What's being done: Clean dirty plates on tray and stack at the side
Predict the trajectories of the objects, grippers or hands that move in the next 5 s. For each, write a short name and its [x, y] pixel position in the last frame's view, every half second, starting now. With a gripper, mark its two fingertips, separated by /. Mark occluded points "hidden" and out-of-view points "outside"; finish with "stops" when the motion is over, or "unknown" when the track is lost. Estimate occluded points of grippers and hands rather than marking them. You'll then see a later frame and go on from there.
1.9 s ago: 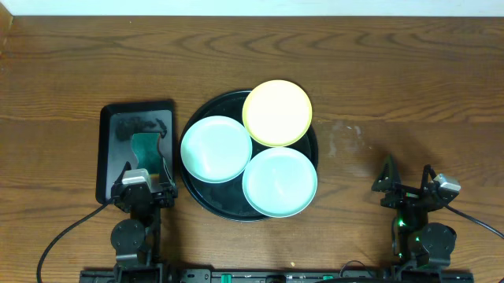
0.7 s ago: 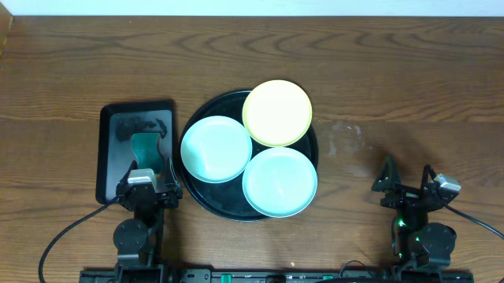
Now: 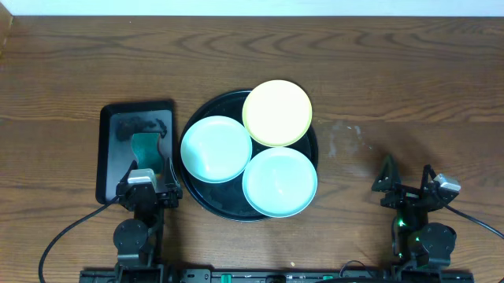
robot's left gripper: [136, 164]/[166, 160] [136, 164]/[166, 160] [135, 164]/[166, 160] [121, 147]/[156, 143] [126, 124]/[161, 121] [159, 110]/[189, 107] [119, 119]/[150, 109] [100, 123]/[131, 111] [106, 131]/[136, 119] [113, 144]/[142, 133] [131, 156]/[151, 150]
robot's right gripper: [390, 156]/[426, 166] [390, 156]/[427, 166] [394, 153]/[436, 162] [396, 124]/[445, 127] [387, 91]/[432, 94] [364, 87]/[401, 90] [279, 103]/[296, 103] [250, 133]/[256, 132] [251, 146]/[253, 146] stops

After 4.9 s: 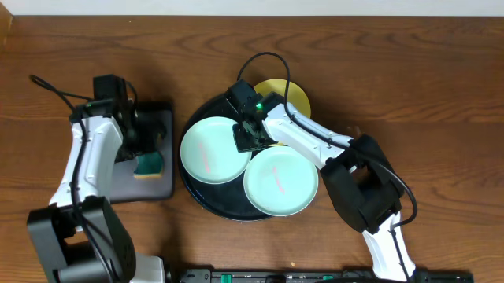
green and yellow sponge: [147, 156] [147, 156] [147, 153] [165, 146] [192, 149] [204, 154] [208, 154] [211, 152] [213, 149] [194, 143] [161, 136]
robot's left gripper: [127, 153]/[149, 147] [147, 160]/[156, 158] [149, 158]/[151, 158] [154, 142]/[156, 141] [193, 150]/[194, 150] [215, 155]/[217, 154] [202, 158]/[204, 157] [221, 152]/[223, 152] [205, 152]/[207, 151] [198, 134]/[200, 133] [132, 128]/[133, 127]

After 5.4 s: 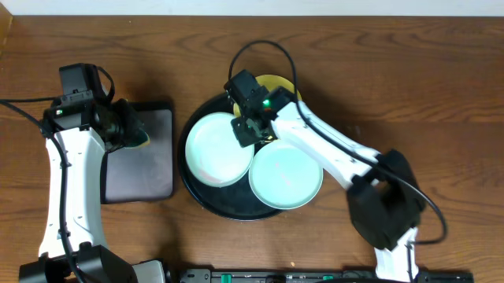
mint green plate: [220, 149] [230, 128] [225, 122] [230, 124] [272, 103] [307, 110] [337, 126] [356, 136] stops
mint green plate: [286, 175] [286, 175] [286, 175] [286, 175] [286, 175] [286, 175] [286, 175] [286, 175] [286, 175] [285, 175] [275, 175]
robot's right gripper: [249, 133]/[249, 133] [255, 111]/[255, 111] [243, 113]/[243, 113] [245, 118]/[245, 118] [298, 92]/[298, 92] [412, 103]/[412, 103] [397, 134]/[397, 134] [384, 118]/[395, 121] [318, 137]/[331, 136] [316, 161]/[321, 160] [302, 161]/[302, 161]

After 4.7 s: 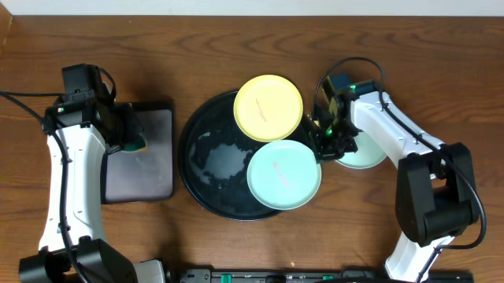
green and yellow sponge: [131, 131] [132, 132] [132, 132] [132, 132] [142, 132] [158, 132] [173, 131] [214, 149] [219, 156] [212, 160] [229, 156]
mint green plate: [284, 175] [270, 176] [261, 177] [261, 177] [252, 172] [239, 165] [225, 157] stops
yellow plate: [269, 108] [269, 108] [269, 108] [269, 108] [272, 110] [278, 114] [284, 117] stops
robot's left gripper: [127, 133]/[129, 132] [127, 134]/[129, 132] [128, 134]/[130, 133] [128, 134]/[130, 133] [128, 134]/[130, 133] [129, 134]/[131, 133] [170, 132]/[172, 131] [212, 153]/[214, 153] [227, 158]/[229, 158] [207, 165]/[209, 164] [242, 158]/[244, 158]
robot's right gripper: [318, 161]/[318, 161] [282, 151]/[282, 151] [267, 156]/[273, 155] [287, 160]/[296, 158] [291, 163]/[291, 163] [261, 153]/[261, 153] stops

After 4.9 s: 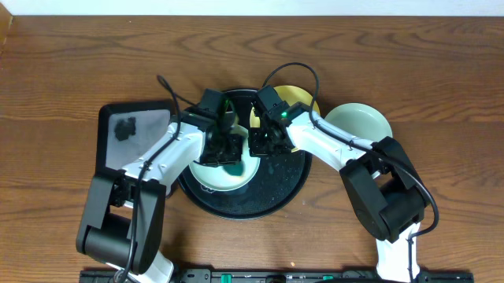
green and yellow sponge: [232, 156] [217, 154] [194, 136] [152, 135] [135, 137] stops
mint green plate: [224, 157] [223, 156] [222, 156] [222, 157] [231, 143] [228, 121] [224, 106] [229, 113] [237, 137] [324, 98] [356, 126]
robot's left gripper: [236, 159]/[238, 158] [215, 156]/[216, 155] [188, 139]/[190, 138] [139, 134]/[141, 134] [129, 136]/[131, 135] stops
robot's right gripper: [257, 152]/[257, 152] [256, 152]/[256, 152] [256, 153]/[256, 153] [256, 149]/[256, 149] [259, 126]/[259, 126] [260, 108]/[260, 108] [249, 101]/[249, 101] [253, 106]/[253, 106] [270, 118]/[270, 118] [369, 98]/[369, 98] [394, 129]/[394, 129]

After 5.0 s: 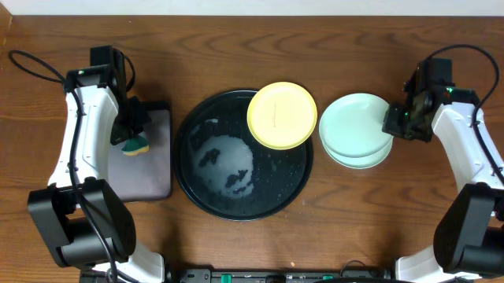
green and yellow sponge: [135, 137] [135, 137] [135, 137] [135, 137] [135, 136] [159, 135] [199, 135] [227, 147] [245, 154] [225, 153] [253, 148]
yellow plate: [282, 116] [282, 116] [282, 116] [282, 116] [279, 117] [266, 129] [247, 147] [243, 151] stops
robot's left gripper: [129, 135]/[131, 134] [129, 135]/[131, 134] [129, 135]/[131, 134] [129, 135]/[131, 134] [129, 135]/[131, 134] [146, 120]/[149, 119] [196, 132]/[198, 131] [224, 147]/[225, 147] [243, 156]/[245, 156] [218, 155]/[220, 155] [252, 150]/[254, 150]
robot's right gripper: [394, 129]/[394, 129] [378, 125]/[391, 129] [321, 82]/[340, 82] [308, 104]/[319, 103] [311, 109]/[311, 109] [284, 116]/[284, 116] [275, 132]/[275, 132] [272, 136]/[272, 136] stops

